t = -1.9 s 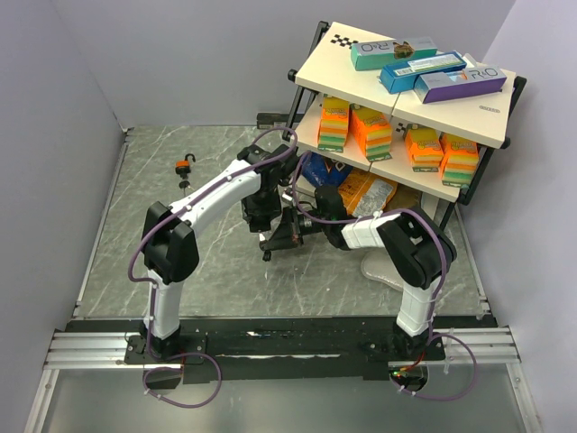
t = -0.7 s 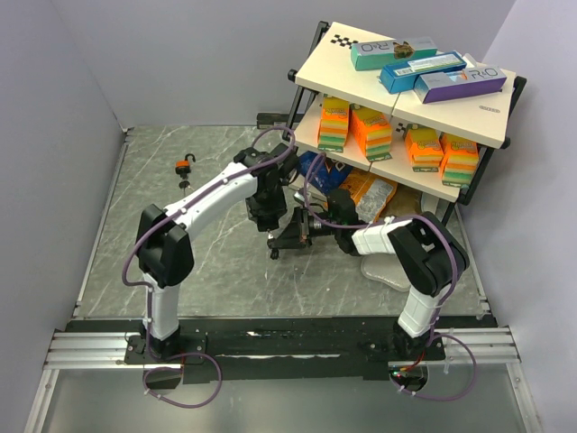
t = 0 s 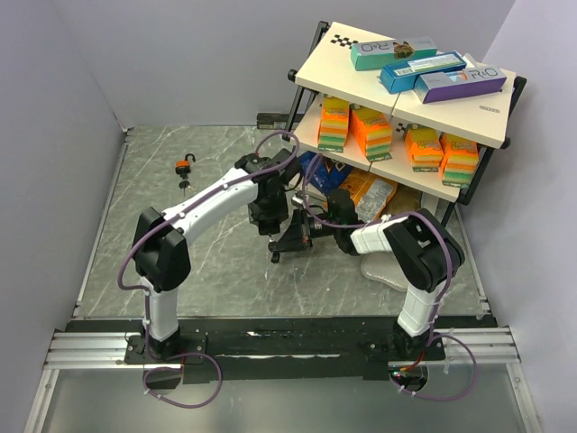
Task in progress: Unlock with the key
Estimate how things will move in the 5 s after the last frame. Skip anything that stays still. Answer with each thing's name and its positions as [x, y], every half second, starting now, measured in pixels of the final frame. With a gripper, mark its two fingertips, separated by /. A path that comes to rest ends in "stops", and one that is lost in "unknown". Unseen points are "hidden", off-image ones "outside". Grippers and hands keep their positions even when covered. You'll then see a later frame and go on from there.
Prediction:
black padlock: [270, 230] [270, 228] [270, 226] [271, 225] [271, 224] [271, 223] [272, 217] [275, 196] [280, 183] [284, 185] [285, 196]
bunch of black-headed keys: [274, 253] [275, 252] [276, 250] [276, 249] [275, 246] [274, 242] [275, 235] [278, 215] [282, 205] [285, 206] [283, 218]
robot's left gripper: [261, 225]/[278, 222] [262, 223]/[279, 221] [262, 222]/[279, 220] [264, 221]/[281, 219] [264, 220]/[281, 217] [266, 222]/[282, 219] [265, 219]/[281, 215] [269, 196]/[285, 190] [274, 180]/[289, 173] [285, 180]/[299, 173] [276, 196]/[290, 191]
robot's right gripper: [273, 248]/[273, 248] [273, 247]/[273, 247] [273, 245]/[273, 245] [276, 243]/[276, 243] [275, 242]/[275, 242] [274, 235]/[274, 235] [273, 232]/[273, 232] [277, 211]/[277, 211] [281, 196]/[281, 196] [292, 190]/[296, 190] [308, 190]/[317, 186]

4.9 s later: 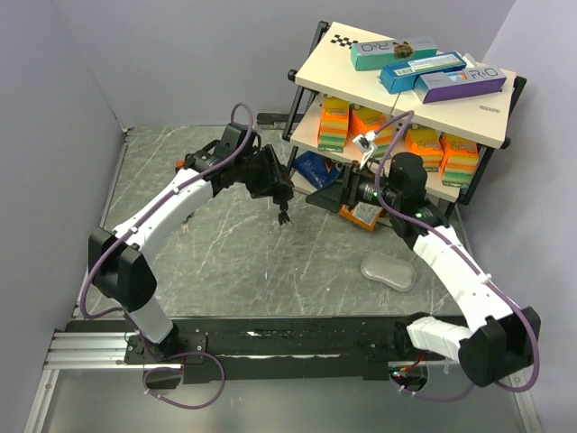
black padlock: [284, 193] [288, 207] [291, 221] [288, 227] [286, 224] [288, 222] [291, 222] [262, 233] [221, 248] [196, 254] [187, 249]
bunch of black-headed keys: [283, 214] [285, 233] [283, 248] [278, 251] [277, 250] [281, 246] [286, 243] [255, 251] [218, 265] [199, 274] [190, 273]
robot's left gripper: [277, 192]/[292, 185] [289, 212]/[297, 211] [295, 216]/[298, 216] [293, 222]/[295, 221] [290, 220]/[294, 221] [285, 211]/[298, 213] [283, 215]/[300, 217] [268, 219]/[286, 220] [209, 249]/[227, 247] [188, 254]/[205, 253] [180, 248]/[197, 249]
robot's right gripper: [307, 197]/[315, 193] [305, 177]/[313, 170] [297, 192]/[297, 181] [291, 197]/[291, 190] [290, 194]/[290, 194] [288, 187]/[288, 187] [285, 190]/[285, 190] [283, 186]/[298, 187] [301, 190]/[321, 194] stops

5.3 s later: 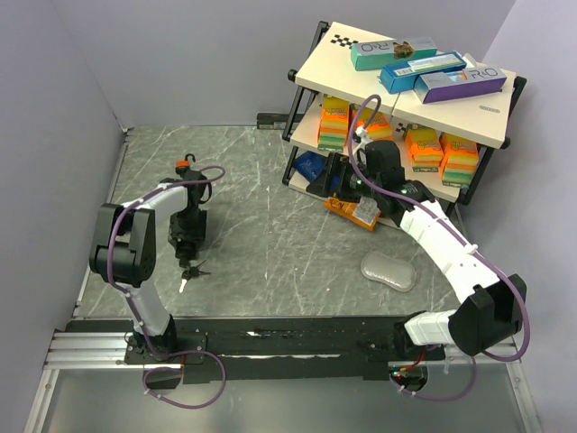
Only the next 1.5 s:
robot's left gripper: [178, 248]/[195, 249] [179, 250]/[196, 250] [173, 243]/[203, 242] [150, 166]/[184, 153]
robot's right gripper: [308, 188]/[328, 193] [312, 186]/[332, 191] [312, 186]/[333, 190] [332, 178]/[355, 180]

